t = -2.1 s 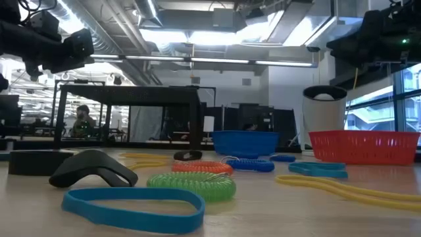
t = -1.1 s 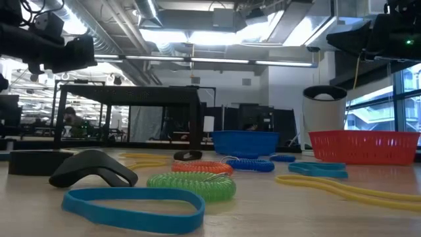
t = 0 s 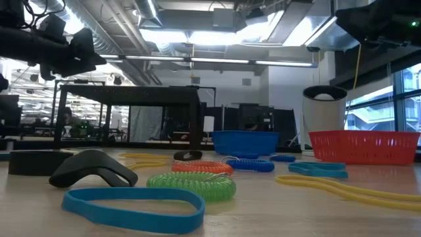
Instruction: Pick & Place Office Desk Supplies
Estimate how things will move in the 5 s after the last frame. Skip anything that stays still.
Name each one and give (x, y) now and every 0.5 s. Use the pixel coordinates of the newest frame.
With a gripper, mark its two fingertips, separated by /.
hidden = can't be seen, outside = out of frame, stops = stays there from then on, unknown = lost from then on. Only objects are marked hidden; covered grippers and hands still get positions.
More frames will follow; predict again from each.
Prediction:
small blue hair tie: (282, 159) (282, 159) (282, 159) (282, 159) (282, 159) (282, 159) (271, 136) (255, 106) (233, 72) (242, 114) hidden
robot's left gripper: (98, 68)/(107, 63) (108, 44)/(113, 37) (117, 38)/(118, 30) stops
robot's right gripper: (335, 13)/(335, 21) (307, 28)/(308, 34) (266, 53)/(267, 58) (264, 114)/(267, 115) (274, 153)/(275, 152) (276, 165)/(280, 163) (277, 164)/(277, 164) (239, 89)/(240, 90) (223, 69)/(223, 70) (230, 113)/(231, 113) (237, 133)/(238, 133)

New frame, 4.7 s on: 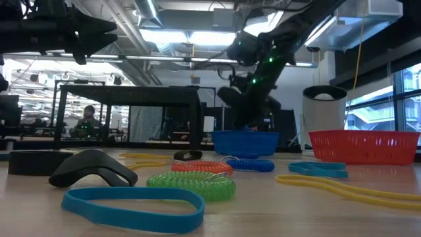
small blue hair tie: (245, 157) (245, 157) (245, 157) (245, 157) (245, 157) (245, 157) (247, 154) (238, 116) (196, 3) (201, 3) (220, 42)
robot's right gripper: (235, 129)/(236, 129) (235, 132)/(239, 132) (243, 125)/(254, 124) (236, 107)/(241, 109) (240, 139)/(242, 137) (245, 160)/(246, 156) (246, 163)/(246, 162) (234, 121)/(234, 121) outside outside (227, 43)/(228, 44)

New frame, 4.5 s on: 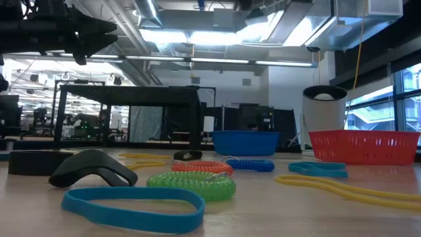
small blue hair tie: (201, 3) (220, 42) (240, 81) (246, 107) hidden hidden hidden hidden hidden hidden hidden
robot's right gripper: outside (227, 43)/(228, 44) (238, 76)/(239, 77) (237, 102)/(238, 102) (244, 125)/(245, 125) (241, 132)/(245, 131) (239, 122)/(248, 123) (242, 89)/(244, 97) (255, 113)/(251, 116) (246, 135)/(240, 139) (248, 153)/(242, 155)

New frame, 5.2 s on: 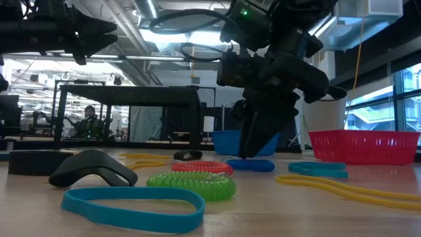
blue spiral coil keychain: (250, 165) (250, 165) (259, 163) (253, 161) (244, 159) (235, 158) (234, 158) (228, 157) (224, 157) (216, 141) hidden
robot's right gripper: (247, 155)/(241, 156) (248, 157)/(242, 157) (257, 164)/(251, 162) (251, 162)/(249, 158) (249, 159)/(249, 158) (234, 142)/(234, 142) (229, 125)/(231, 125) (226, 156)/(232, 152) (223, 166)/(227, 163) (222, 158)/(222, 158) (191, 43)/(192, 44)

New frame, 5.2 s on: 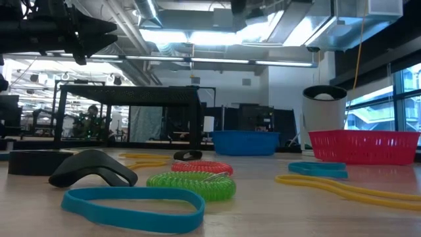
robot's right gripper: outside (225, 63)/(227, 63) (254, 112)/(256, 112) (252, 122)/(254, 122) (249, 122)/(257, 122) (224, 96)/(233, 101) (262, 70)/(258, 87) (307, 127)/(297, 129) (311, 158)/(302, 154) (320, 176)/(310, 171) (316, 175)/(313, 173)

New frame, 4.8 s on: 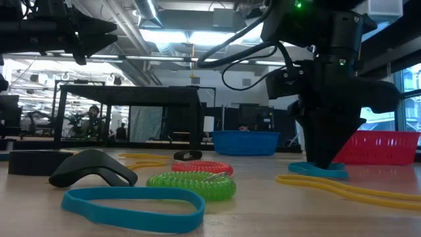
teal rubber band: (321, 167) (319, 167) (252, 105) (207, 56) (216, 50) (286, 66) (349, 101) (365, 112) (370, 116) (372, 116) (360, 110)
robot's right gripper: (319, 176)/(312, 172) (311, 173)/(310, 172) (245, 114)/(245, 114) (197, 43)/(197, 43) (209, 44)/(210, 44) (282, 67)/(282, 67) (340, 102)/(340, 102) (361, 116)/(362, 115) (351, 120)/(361, 113) (358, 129)/(369, 118) (339, 109)/(348, 106)

